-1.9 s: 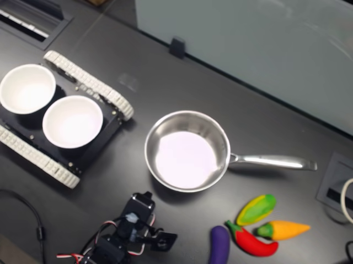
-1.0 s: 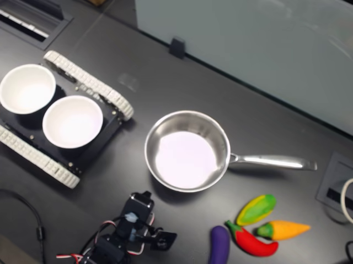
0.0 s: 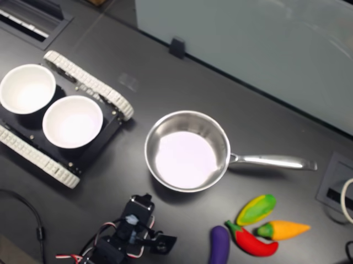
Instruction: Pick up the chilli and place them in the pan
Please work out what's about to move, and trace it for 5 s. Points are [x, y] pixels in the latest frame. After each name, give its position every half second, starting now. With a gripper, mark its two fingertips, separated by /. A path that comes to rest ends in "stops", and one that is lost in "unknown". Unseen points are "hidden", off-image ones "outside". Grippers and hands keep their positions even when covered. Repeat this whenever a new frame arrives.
black robot gripper: [148, 195]/[146, 200] [152, 199]/[150, 203] [156, 201]/[153, 205] [160, 201]/[156, 206] [169, 203]/[165, 208] [190, 208]/[184, 213] [215, 219]/[208, 224] [240, 239]/[232, 244] [262, 256]/[251, 260] [279, 262]/[259, 263] [288, 258]/[259, 263]

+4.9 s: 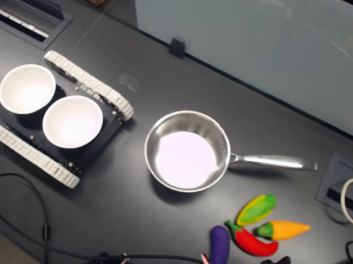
red chilli pepper: [252, 242] [252, 242] [252, 242] [252, 242] [251, 244] [250, 247] [266, 250] [277, 248] [274, 231] [254, 207] [228, 182]
black robot gripper: [289, 259]/[260, 263] [286, 254]/[253, 263] [273, 244]/[248, 263] [261, 233]/[244, 262] [254, 233]/[241, 260] [250, 240]/[241, 257] [266, 246]/[255, 259] [275, 245]/[265, 257] [270, 228]/[262, 239] [250, 203]/[244, 214] [224, 178]/[218, 190]

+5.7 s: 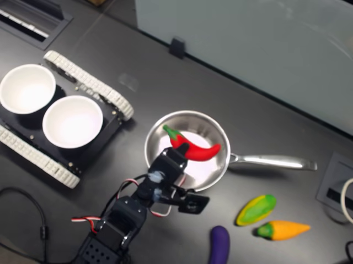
red chilli pepper: [191, 147] [184, 148] [180, 151] [178, 150] [184, 157] [190, 163] stops
black robot gripper: [186, 144]/[183, 156] [180, 145]/[176, 156] [177, 149]/[173, 159] [181, 142]/[172, 161] [178, 144]/[167, 172] [175, 146]/[162, 183] [156, 162]/[147, 196] [149, 169]/[141, 201] [147, 177]/[140, 203] [147, 185]/[142, 202] [147, 191]/[144, 199]

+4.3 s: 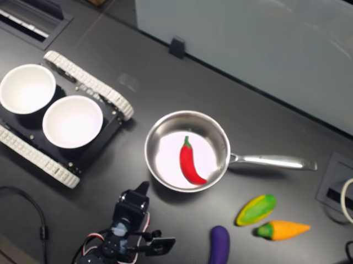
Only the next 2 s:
black robot gripper: [147, 182]/[141, 203] [147, 190]/[143, 200] [148, 193]/[146, 198] stops

